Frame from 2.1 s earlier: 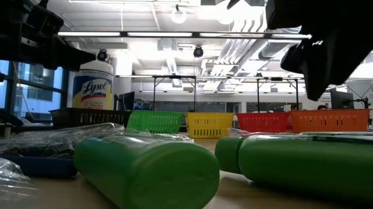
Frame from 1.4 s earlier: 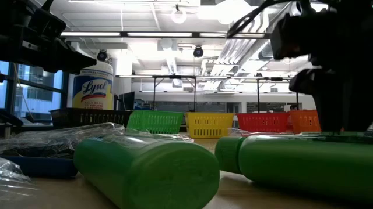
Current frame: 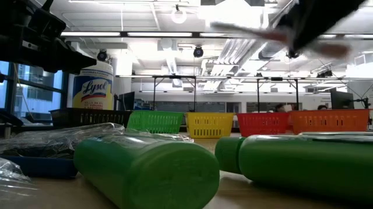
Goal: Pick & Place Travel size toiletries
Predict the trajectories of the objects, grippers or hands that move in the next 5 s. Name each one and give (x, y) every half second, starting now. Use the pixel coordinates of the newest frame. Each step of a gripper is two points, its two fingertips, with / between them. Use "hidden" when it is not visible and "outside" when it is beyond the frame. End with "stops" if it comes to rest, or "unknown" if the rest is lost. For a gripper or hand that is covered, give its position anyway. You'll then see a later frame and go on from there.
red toothbrush in clear wrapper: (282, 38) (301, 17) (303, 14) (302, 25) (302, 31) (301, 33) (301, 37) (269, 32) (236, 28) (197, 27) (140, 39)
robot's left gripper: (93, 68)/(93, 68) (93, 68)/(93, 68) (93, 68)/(93, 68) (93, 68)/(93, 68) (93, 68)/(93, 68) (93, 68)/(93, 68) (93, 68)/(93, 68) (93, 68)/(93, 68) (93, 56)/(93, 56) (82, 32)/(82, 32) (81, 26)/(81, 26)
robot's right gripper: (292, 47)/(292, 48) (287, 3)/(286, 4) (291, 9)/(290, 10) (299, 28)/(298, 29) (300, 41)/(299, 42) (300, 44)/(299, 44) (300, 47)/(299, 48) (292, 48)/(291, 49) (259, 40)/(259, 40) (194, 32)/(193, 33) (142, 48)/(142, 49)

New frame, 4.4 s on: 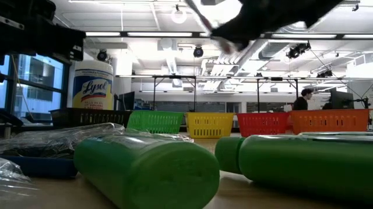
red toothbrush in clear wrapper: (210, 24) (148, 36) (115, 55) (106, 64) (97, 73) (90, 81) (88, 85) (85, 92) (79, 113) stops
robot's left gripper: (84, 35)/(84, 35) (82, 28)/(82, 28) (80, 18)/(80, 18) (75, 4)/(75, 4) (75, 5)/(75, 5) (76, 9)/(76, 9) (76, 9)/(76, 9) (76, 9)/(76, 9) (76, 9)/(76, 9) (79, 15)/(79, 15) (86, 32)/(86, 32)
robot's right gripper: (207, 34)/(207, 35) (150, 45)/(150, 46) (115, 61)/(115, 61) (96, 79)/(97, 80) (98, 97)/(98, 97) (99, 102)/(100, 102) (99, 104)/(100, 104) (99, 106)/(100, 106) (96, 104)/(99, 104) (76, 23)/(76, 23) outside

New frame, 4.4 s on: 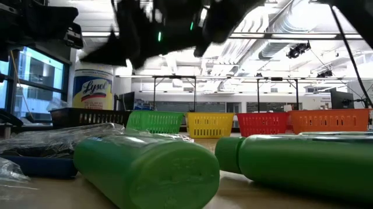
robot's left gripper: (77, 13)/(77, 13) (86, 32)/(86, 32) (86, 37)/(86, 37) (87, 46)/(87, 46) (87, 46)/(87, 46) (87, 54)/(87, 54) (86, 55)/(86, 55) (86, 57)/(86, 57) (85, 59)/(85, 59) (84, 54)/(84, 54) (77, 46)/(77, 46)
robot's right gripper: (79, 52)/(81, 53) outside outside (298, 1)/(298, 1) (299, 41)/(299, 41) (301, 44)/(301, 44) stops

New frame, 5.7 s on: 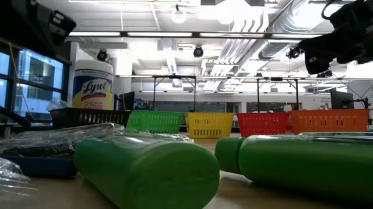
black comb in clear wrapper: hidden hidden hidden hidden hidden (7, 138) (7, 90) (18, 31) (26, 29) (33, 34) (39, 37)
robot's left gripper: (58, 58)/(56, 58) (24, 119)/outside (16, 126)/outside (16, 149)/outside (20, 148)/outside outside (7, 108)/outside (45, 21)/(18, 16) (44, 23)/(23, 17) (45, 37)/(25, 33) (46, 43)/(27, 40)

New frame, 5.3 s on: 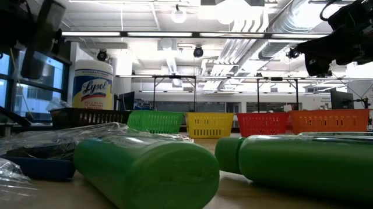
black comb in clear wrapper: (43, 39) (73, 5) (161, 5) (206, 21) (251, 38) (277, 66) (270, 96) (269, 102) (270, 107) (272, 114) (273, 117)
robot's left gripper: (58, 34)/(42, 30) outside outside outside (255, 33)/(256, 28) (281, 63)/(285, 57) (271, 89)/(277, 86) (269, 101)/(273, 100) (267, 105)/(272, 104) (266, 115)/(272, 114) (266, 113)/(275, 110)

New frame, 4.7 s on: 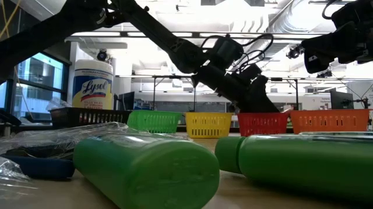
robot's left gripper: (267, 114)/(275, 112) (263, 98)/(271, 95) (250, 101)/(254, 100) (264, 97)/(268, 96) (267, 106)/(272, 106) (266, 113)/(271, 113) (245, 70)/(247, 67) (179, 3)/(179, 0) outside (88, 22)/(88, 22) (89, 38)/(89, 38)
robot's right gripper: (304, 46)/(304, 46) (304, 46)/(304, 46) (303, 45)/(303, 45) (302, 46)/(302, 46) (302, 46)/(302, 46) (301, 47)/(301, 47) (302, 47)/(301, 47) (300, 48)/(300, 48) (300, 48)/(300, 48) (297, 50)/(297, 50) (286, 63)/(286, 63)

